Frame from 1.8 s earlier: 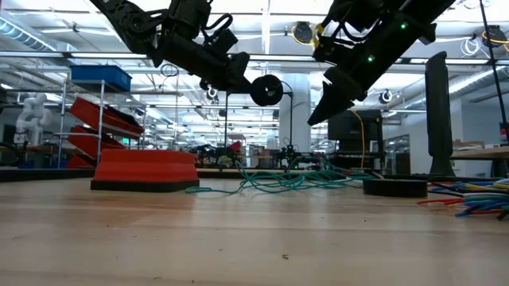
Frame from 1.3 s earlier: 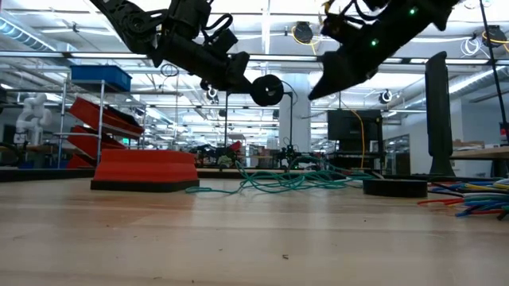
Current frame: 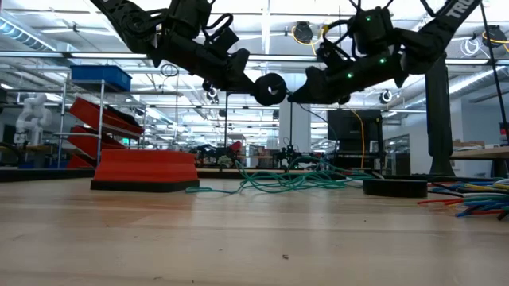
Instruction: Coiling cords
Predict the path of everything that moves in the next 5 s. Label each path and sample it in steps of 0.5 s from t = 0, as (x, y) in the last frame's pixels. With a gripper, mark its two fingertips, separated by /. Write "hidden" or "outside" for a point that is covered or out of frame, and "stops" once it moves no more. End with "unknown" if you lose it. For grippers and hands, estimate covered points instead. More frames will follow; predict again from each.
black spool: (270, 89) (270, 90) (269, 89) (268, 82) (269, 91) (259, 103) (265, 87) (267, 87) (268, 89) (271, 86) (274, 83)
robot's left gripper: (257, 91)/(257, 91) (256, 91)/(256, 91) (256, 91)/(256, 91) (254, 86)/(254, 86) (258, 90)/(258, 90) (246, 105)/(246, 105) (253, 87)/(253, 87) (255, 88)/(255, 88) (256, 90)/(256, 90) (259, 88)/(259, 88) (262, 84)/(262, 84)
robot's right gripper: (289, 100)/(296, 101) (294, 110)/(297, 111) (289, 96)/(289, 96) (278, 81)/(278, 81) (299, 115)/(299, 115) (285, 76)/(285, 76) (288, 102)/(288, 102) (313, 140)/(316, 139) (302, 131)/(307, 136) (286, 101)/(295, 104) (277, 112)/(286, 115)

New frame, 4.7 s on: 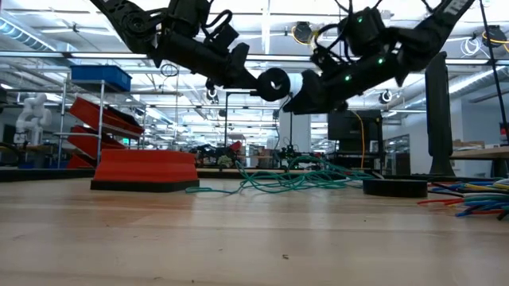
black spool: (273, 84) (275, 82) (271, 85) (265, 105) (263, 167) stops
robot's left gripper: (260, 86)/(260, 86) (262, 84)/(262, 84) (260, 88)/(260, 88) (256, 90)/(256, 90) (253, 95)/(253, 95) (247, 108)/(247, 108) (247, 146)/(248, 147) (246, 148)/(254, 145) (247, 150)/(255, 145) (255, 146)/(265, 144) (257, 153)/(267, 153)
robot's right gripper: (284, 111)/(293, 113) (277, 117)/(285, 120) (290, 113)/(290, 113) (277, 85)/(277, 85) (287, 100)/(287, 100) (305, 129)/(305, 129) (309, 135)/(309, 135) (309, 136)/(309, 136) (293, 127)/(293, 127) (291, 128)/(291, 128) (293, 132)/(293, 132)

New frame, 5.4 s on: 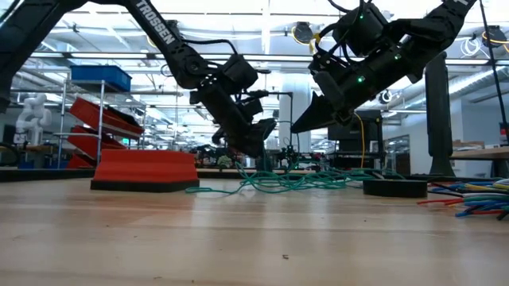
black spool: (266, 164) (264, 162) (263, 160) (269, 146) (279, 110) (285, 133) (290, 156) (293, 165) (292, 165) (288, 134) (291, 61)
robot's left gripper: (257, 158)/(263, 158) (266, 158)/(267, 158) (272, 146)/(272, 146) (277, 131)/(278, 131) (290, 73)/(290, 73) (286, 82)/(286, 82) (278, 132)/(280, 130) (278, 157)/(283, 155) (280, 160)/(281, 160) (278, 123)/(278, 123) (278, 53)/(278, 53)
robot's right gripper: (293, 131)/(293, 131) (292, 130)/(292, 130) (304, 146)/(305, 146) (321, 136)/(321, 137) (315, 99)/(319, 100) (319, 95)/(321, 96) (331, 122)/(331, 121) (327, 145)/(328, 141) (322, 139)/(323, 135) (323, 139)/(325, 135) (299, 100)/(301, 100)

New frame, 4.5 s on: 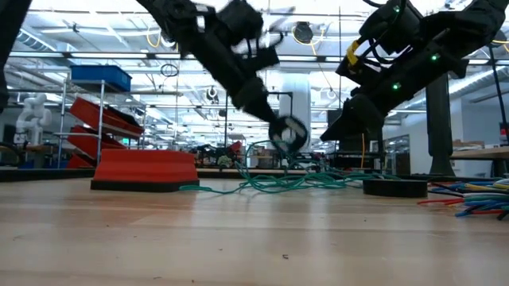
black spool: (288, 134) (291, 61) (299, 17) (306, 0) (313, 2) (316, 10) (315, 14) (314, 18) (303, 36) (290, 54) (281, 65)
green cord: (286, 175) (286, 169) (283, 165) stops
robot's left gripper: (278, 123)/(278, 123) (278, 53)/(278, 53) (287, 16)/(287, 16) outside (300, 1)/(300, 1) (302, 8)/(302, 8) (301, 14)/(301, 14) (299, 21)/(299, 21) (288, 37)/(288, 37) (278, 51)/(278, 51) (273, 57)/(273, 57)
robot's right gripper: (323, 139)/(325, 135) (299, 100)/(301, 100) (290, 55)/(292, 60) (286, 25)/(287, 33) (281, 19)/(283, 28) (281, 35)/(281, 35) (280, 44)/(282, 47) (280, 45)/(281, 46) (283, 57)/(283, 57) (283, 54)/(283, 54) (287, 76)/(287, 76)

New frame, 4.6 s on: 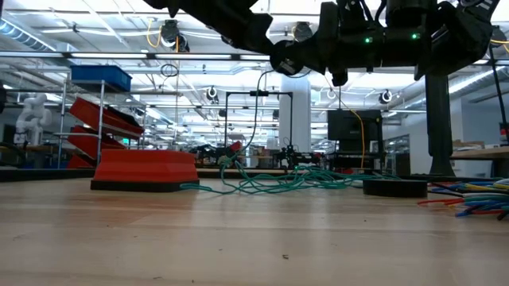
black spool: (287, 58) (279, 67) (272, 77) (264, 86) (266, 84) (278, 69) (297, 44) (304, 30) (308, 23) (301, 34) (289, 56)
robot's left gripper: (276, 54)/(276, 54) (270, 58)/(270, 58) (255, 75)/(255, 75) (254, 80)/(254, 80) (255, 80)/(255, 80) (270, 64)/(270, 64) (285, 40)/(285, 40) (290, 31)/(290, 31) (293, 24)/(293, 24) (289, 30)/(289, 30) (275, 58)/(275, 58)
robot's right gripper: (283, 54)/(283, 54) (286, 78)/(286, 78) (276, 40)/(276, 40) (312, 54)/(312, 54) (347, 89)/(349, 91) (317, 73)/(320, 76) (290, 69)/(297, 70) (288, 66)/(296, 68) (288, 63)/(292, 65) (289, 63)/(289, 63) (283, 55)/(283, 55)

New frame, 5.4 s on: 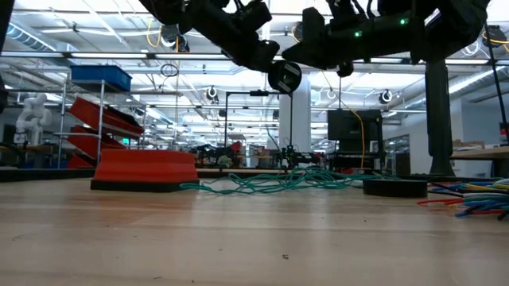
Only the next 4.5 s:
black spool: (285, 76) (284, 73) (280, 78) (277, 82) (280, 79) (284, 75) (298, 58) (310, 37) (306, 23) (301, 9)
robot's left gripper: (273, 71)/(273, 71) (274, 68)/(274, 68) (269, 71)/(269, 71) (268, 76)/(268, 76) (271, 73)/(271, 73) (272, 71)/(272, 71) (287, 54)/(287, 54) (297, 36)/(297, 36) (296, 26)/(296, 26) (290, 9)/(290, 9)
robot's right gripper: (285, 56)/(285, 56) (326, 94)/(326, 94) (299, 86)/(299, 86) (335, 61)/(335, 61) (368, 111)/(368, 111) (345, 90)/(352, 92) (305, 60)/(309, 68) (287, 54)/(292, 62) (274, 53)/(281, 59) (265, 31)/(272, 38)

